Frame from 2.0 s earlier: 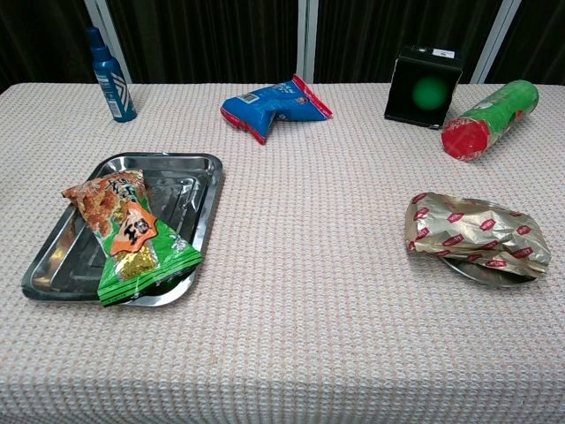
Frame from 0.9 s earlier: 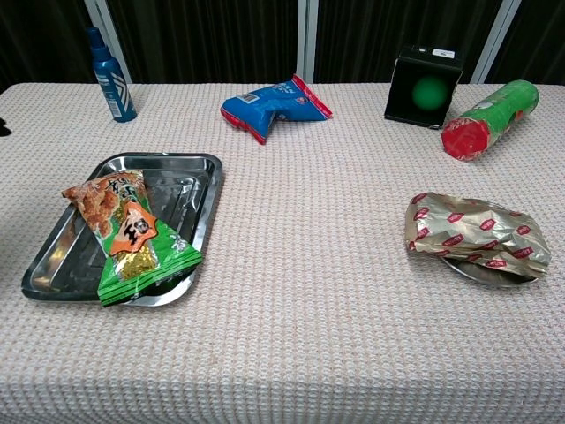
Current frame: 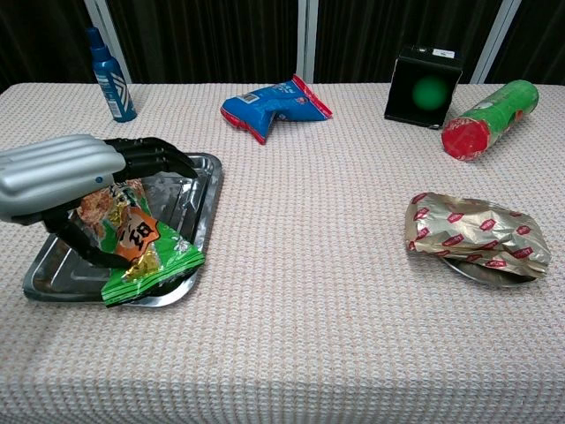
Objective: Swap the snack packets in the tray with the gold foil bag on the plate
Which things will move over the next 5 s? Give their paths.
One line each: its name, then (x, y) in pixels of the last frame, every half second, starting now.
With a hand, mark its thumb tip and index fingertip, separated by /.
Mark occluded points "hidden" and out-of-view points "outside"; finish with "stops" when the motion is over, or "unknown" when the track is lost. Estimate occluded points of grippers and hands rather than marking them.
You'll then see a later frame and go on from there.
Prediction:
green and orange snack packet: (134, 234) (139, 224) (128, 232) (148, 194) (257, 145) (316, 135) (316, 170) stops
left robot hand: (129, 263)/(195, 175) (132, 248)/(176, 210) (138, 246)/(163, 194) (183, 201)/(164, 175) (282, 148)/(262, 127) (340, 138)/(322, 119) (316, 150)/(343, 90) (231, 150)/(269, 66) outside outside outside
right robot hand: outside outside outside outside outside outside outside outside outside (501, 263)/(464, 172) (479, 254)/(451, 196)

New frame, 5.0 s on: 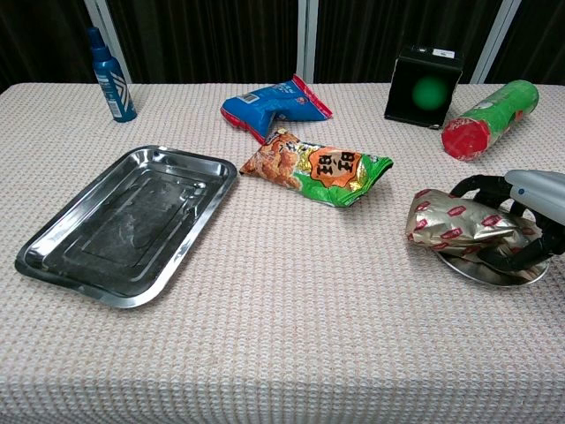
green and orange snack packet: (316, 170) (316, 170) (316, 170) (316, 170) (316, 170) (317, 170) (322, 170) (343, 166) (460, 162) (486, 221) (488, 232)
gold foil bag: (475, 231) (449, 194) (319, 201) (284, 240) (287, 241) (287, 241) (286, 241) stops
right robot hand: (479, 254)/(451, 196) (452, 216)/(428, 156) (329, 222)/(302, 163) (305, 233)/(263, 141) (336, 196)/(297, 81) (351, 175)/(329, 86) (329, 193)/(315, 124) (341, 176)/(335, 138) (454, 173)/(441, 125) (493, 233)/(478, 189) (537, 206)/(511, 101)

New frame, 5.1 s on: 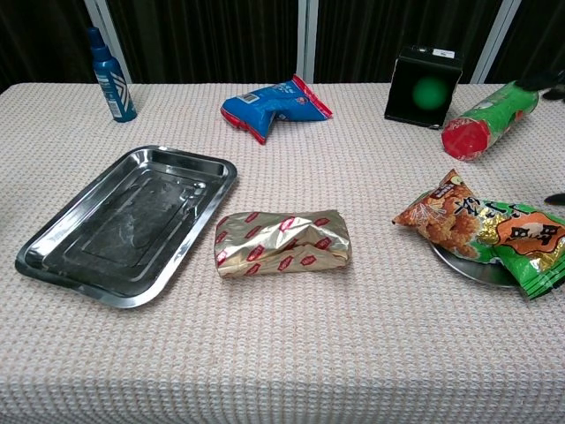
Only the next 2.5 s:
gold foil bag: (282, 243) (282, 243) (282, 243) (280, 241) (268, 230) (157, 166)
left robot hand: outside (102, 266)/(144, 151) (241, 272)/(287, 166) (277, 280)/(316, 193) (273, 252)/(291, 201) (167, 187)/(180, 137)

